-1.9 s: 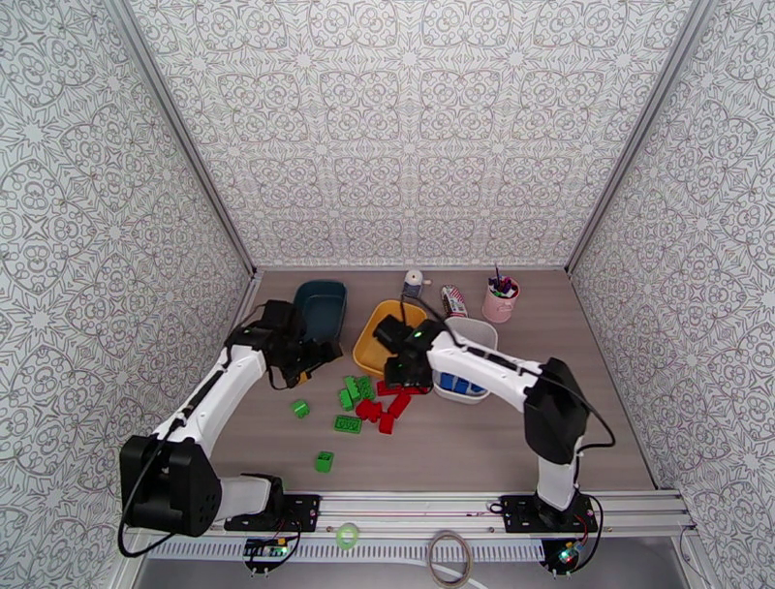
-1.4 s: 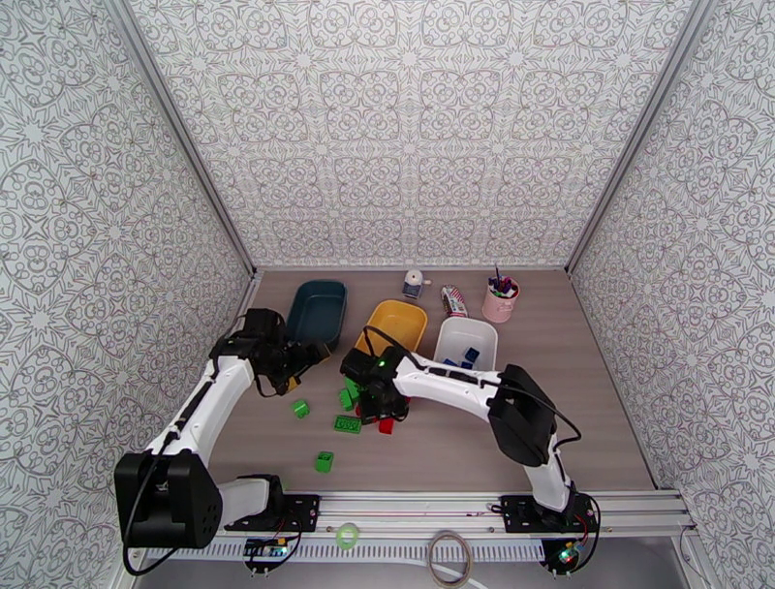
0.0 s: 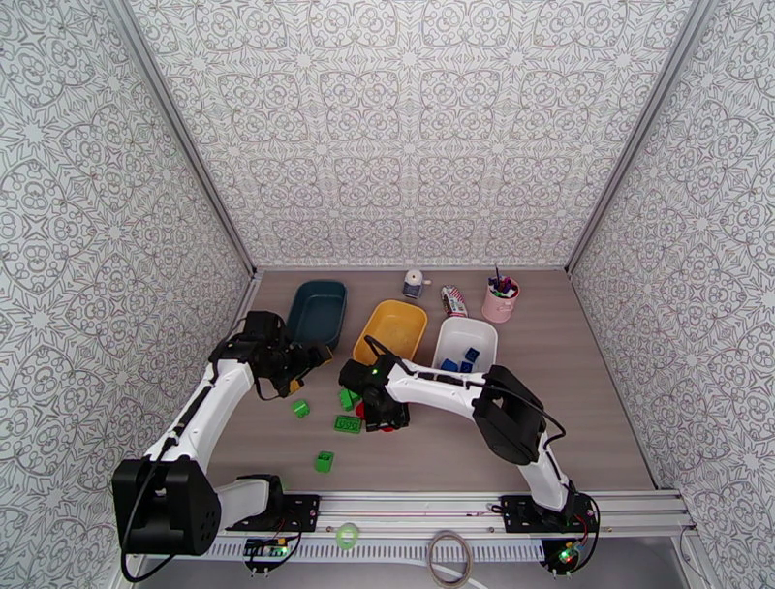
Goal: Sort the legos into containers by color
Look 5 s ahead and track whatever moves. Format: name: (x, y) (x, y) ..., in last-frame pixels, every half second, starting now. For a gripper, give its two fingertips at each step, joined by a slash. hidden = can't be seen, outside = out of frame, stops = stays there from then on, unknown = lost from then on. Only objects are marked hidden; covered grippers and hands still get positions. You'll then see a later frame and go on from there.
small red square brick: (386, 424) (386, 424) (390, 424) (410, 385) (406, 343) (403, 333) (404, 343) (404, 349) hidden (404, 349) (404, 349)
left gripper: (297, 388)/(328, 358) (297, 388)/(328, 358) (304, 383)/(338, 356) (325, 369)/(356, 348) (328, 370)/(357, 353) (336, 382)/(364, 370) (352, 398)/(378, 392) (368, 407)/(393, 406) (387, 405)/(409, 411) (390, 405)/(407, 410) (385, 389)/(401, 392)
right gripper: (374, 425)/(398, 423) (377, 424)/(396, 423) (382, 424)/(400, 422) (402, 384)/(420, 385) (399, 341)/(416, 343) (407, 334)/(427, 337) (426, 349)/(452, 354) (444, 363)/(473, 371) (459, 378)/(486, 388) stops

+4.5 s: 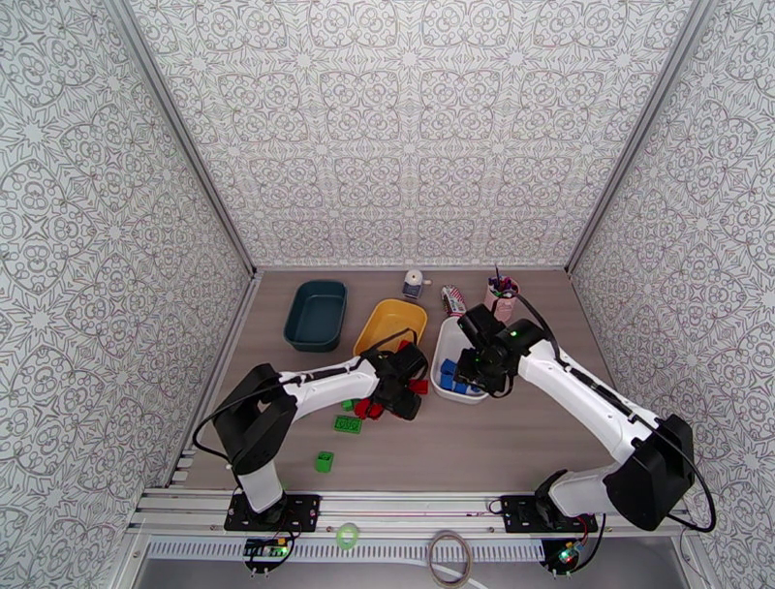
left gripper: (390, 405)/(407, 410) (385, 389)/(401, 392) (380, 374)/(395, 375) (375, 358)/(391, 358) (373, 345)/(396, 344) (366, 354)/(394, 351) (357, 378)/(385, 373) (335, 405)/(365, 391) (308, 429)/(341, 408) (293, 443)/(328, 417) (291, 448)/(327, 422)
right gripper: (460, 379)/(487, 389) (457, 377)/(484, 386) (453, 374)/(481, 383) (449, 372)/(477, 380) (444, 370)/(473, 376) (437, 376)/(465, 380) (428, 387)/(456, 389) (409, 417)/(436, 410) (383, 426)/(411, 418) (370, 422)/(399, 416) (370, 423)/(398, 418)

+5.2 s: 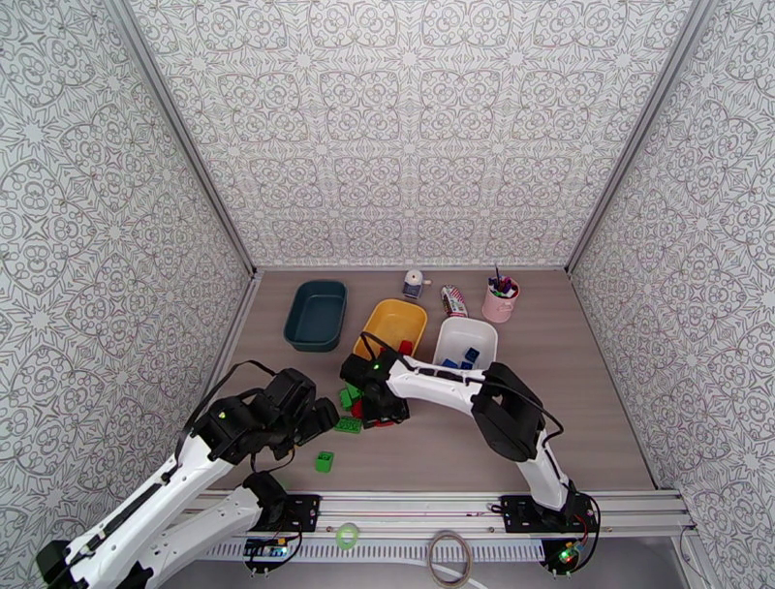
short red brick: (384, 418) (384, 418) (384, 418) (384, 418) hidden hidden (404, 341) (400, 360) stops
left gripper: (292, 450)/(328, 423) (299, 446)/(334, 420) (298, 443)/(333, 416) (297, 442)/(333, 416) (306, 430)/(339, 405) (320, 399)/(352, 375) (330, 378)/(361, 355) (333, 382)/(363, 364) (338, 393)/(367, 382) (342, 404)/(370, 400) (348, 408)/(373, 407)
right gripper: (371, 423)/(398, 418) (372, 421)/(396, 417) (373, 421)/(396, 417) (373, 422)/(396, 417) (381, 398)/(404, 395) (389, 357)/(412, 357) (393, 330)/(417, 332) (393, 335)/(423, 337) (404, 346)/(434, 348) (416, 357)/(445, 360) (421, 362)/(451, 365)

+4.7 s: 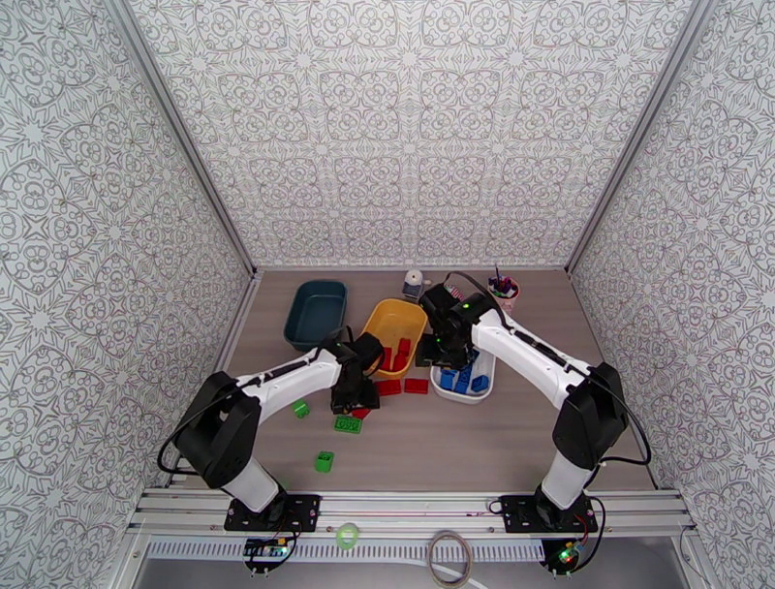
rounded red brick: (361, 410) (363, 408) (367, 406) (371, 404) (375, 402) (379, 372) (383, 342) (386, 318) stops
left gripper: (344, 410)/(372, 408) (352, 407)/(374, 406) (357, 405)/(377, 404) (362, 403)/(381, 402) (367, 401)/(384, 400) (362, 376)/(382, 371) (357, 351)/(380, 342) (351, 334)/(377, 321) (340, 350)/(368, 334) (328, 366)/(358, 347) (323, 372)/(355, 351)
right gripper: (421, 362)/(451, 365) (421, 362)/(451, 365) (422, 362)/(451, 365) (422, 362)/(451, 365) (423, 361)/(452, 365) (423, 365)/(453, 368) (424, 368)/(453, 371) (423, 371)/(453, 374) (416, 374)/(445, 376) (408, 378)/(437, 378) (407, 381)/(435, 377)

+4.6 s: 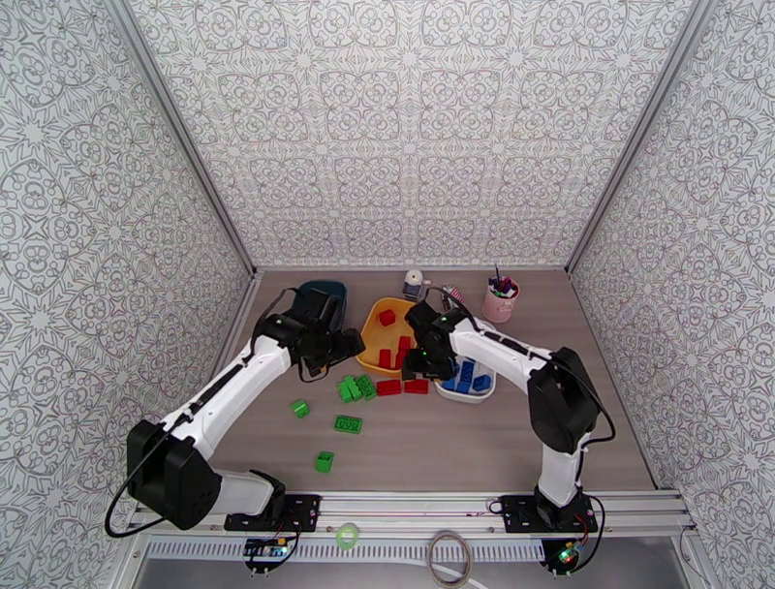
long red brick: (415, 387) (415, 387) (415, 387) (415, 387) (415, 387) (416, 388) (417, 391) (417, 388) (417, 381) (389, 338) (384, 337)
right gripper: (407, 378)/(436, 378) (407, 382)/(435, 377) (408, 387)/(434, 376) (406, 390)/(432, 376) (402, 391)/(427, 377) (403, 394)/(424, 380) (407, 398)/(424, 385) (410, 394)/(424, 382) (408, 381)/(423, 371) (387, 339)/(409, 333) (388, 329)/(416, 328)

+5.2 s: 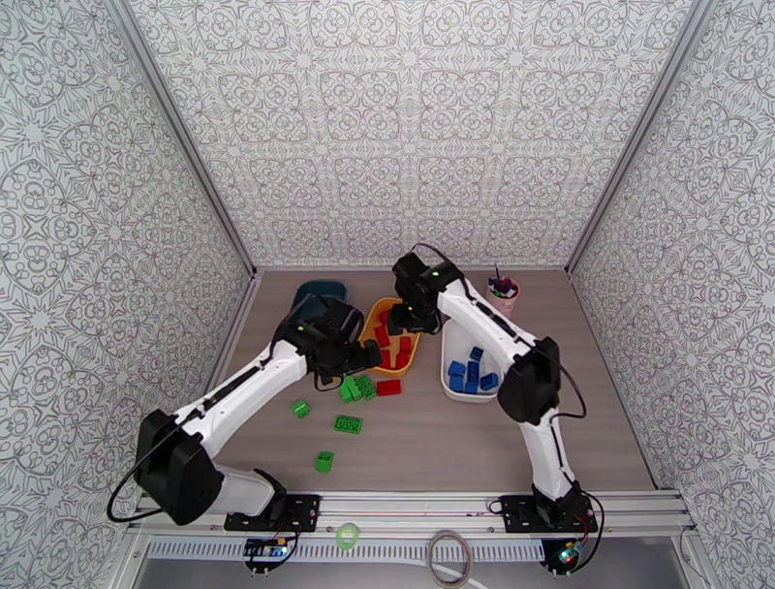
long red brick: (389, 388) hidden hidden hidden hidden hidden (386, 388) (386, 387) hidden hidden (397, 338)
left gripper: (341, 376)/(372, 360) (352, 384)/(383, 369) (362, 391)/(395, 379) (372, 398)/(406, 388) (377, 400)/(410, 390) (375, 395)/(407, 387) (373, 391)/(404, 386) (374, 389)/(401, 385) (376, 392)/(401, 388) (372, 359)/(397, 354) (373, 340)/(403, 333)
right gripper: (392, 331)/(421, 332) (410, 346)/(440, 349) (429, 362)/(458, 365) (443, 374)/(472, 378) (441, 373)/(470, 375) (441, 368)/(470, 372) (441, 367)/(470, 371) (441, 367)/(470, 371) (441, 366)/(470, 369) stops

